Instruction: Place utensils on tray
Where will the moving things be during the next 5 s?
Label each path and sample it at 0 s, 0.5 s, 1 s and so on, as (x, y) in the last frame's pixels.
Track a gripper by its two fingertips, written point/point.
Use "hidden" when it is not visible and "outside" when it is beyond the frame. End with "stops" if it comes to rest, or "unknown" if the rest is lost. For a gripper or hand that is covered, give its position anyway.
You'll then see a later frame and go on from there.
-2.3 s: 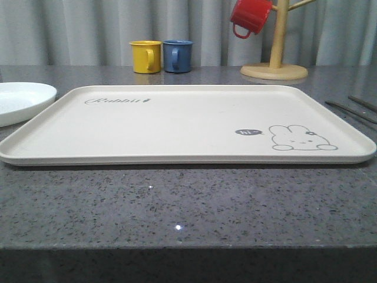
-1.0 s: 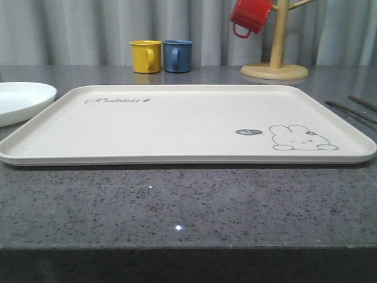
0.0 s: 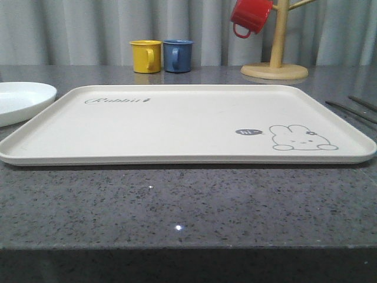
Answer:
white plate: (12, 103) (12, 103) (12, 103) (12, 103) (12, 103) (14, 97) (37, 90) (90, 85) (109, 116) (111, 123) (111, 123)
left gripper: outside outside outside outside outside outside outside (53, 67)/(41, 73) (67, 99)/(52, 105) (72, 48)/(43, 56) outside

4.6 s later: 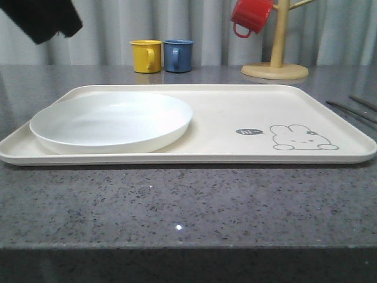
metal fork: (358, 114) (358, 114) (358, 114) (358, 114) (358, 114) (358, 114) (352, 107) (310, 68) (249, 103) (227, 121) (219, 127)
right gripper: outside outside outside outside outside outside (359, 117)/(366, 119) (298, 72)/(307, 74) (238, 103)/(246, 102) (216, 113)/(235, 113) (238, 63)/(261, 62)

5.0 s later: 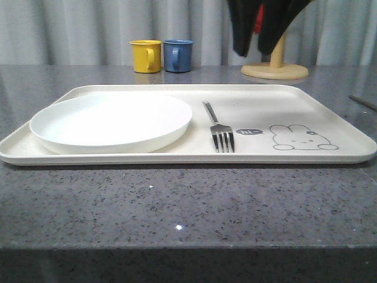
pair of metal chopsticks: (368, 106) (368, 106) (368, 106) (368, 106) (365, 99) (314, 95) (266, 114) (256, 126) stops
right gripper: (242, 55)/(266, 54) (369, 67)/(376, 67) outside outside outside (277, 99)/(289, 103) (264, 113)/(279, 118) (287, 93)/(308, 95) outside outside outside

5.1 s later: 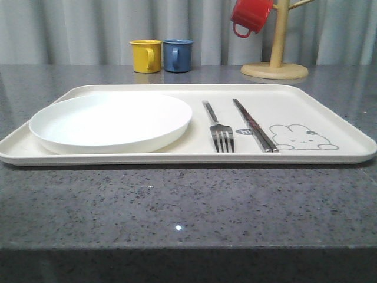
metal spoon: hidden hidden (338, 94) (310, 116) (308, 120) (306, 124) stops
right gripper: outside outside (333, 97)/(343, 100) (299, 113)/(309, 116) outside outside outside outside outside outside outside

